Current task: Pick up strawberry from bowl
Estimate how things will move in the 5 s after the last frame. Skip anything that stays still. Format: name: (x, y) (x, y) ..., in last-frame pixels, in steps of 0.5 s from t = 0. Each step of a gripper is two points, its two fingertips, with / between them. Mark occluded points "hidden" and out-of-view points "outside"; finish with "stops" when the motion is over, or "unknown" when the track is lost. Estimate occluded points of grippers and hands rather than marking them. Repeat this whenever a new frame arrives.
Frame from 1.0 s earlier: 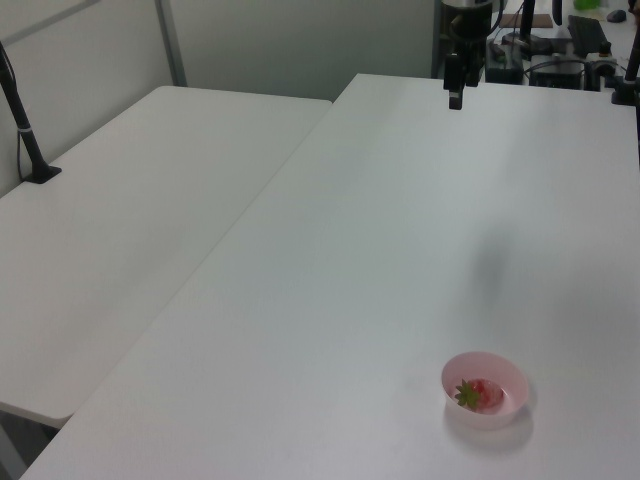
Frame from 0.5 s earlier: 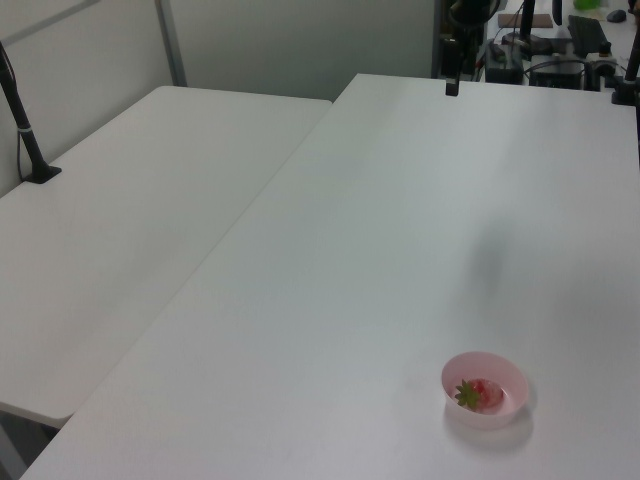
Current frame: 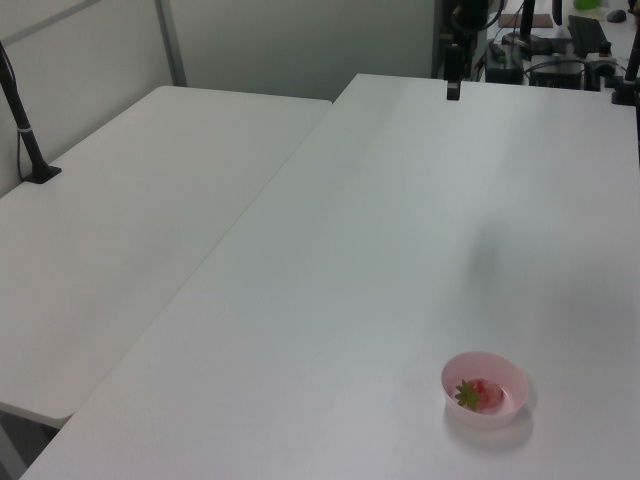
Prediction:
red strawberry: (481, 395) (481, 395) (481, 395) (481, 395) (481, 395) (482, 395) (480, 393) (469, 354) (454, 236) (452, 157) (458, 183)
gripper: (464, 79)/(453, 100) (440, 146)/(448, 173) (466, 260)/(492, 288) (467, 347)/(497, 378) (463, 365)/(492, 397) (470, 378)/(500, 411) (476, 387)/(493, 406) (462, 360)/(478, 379) (442, 222)/(452, 237) (454, 149)/(456, 159) (459, 180)/(461, 190)

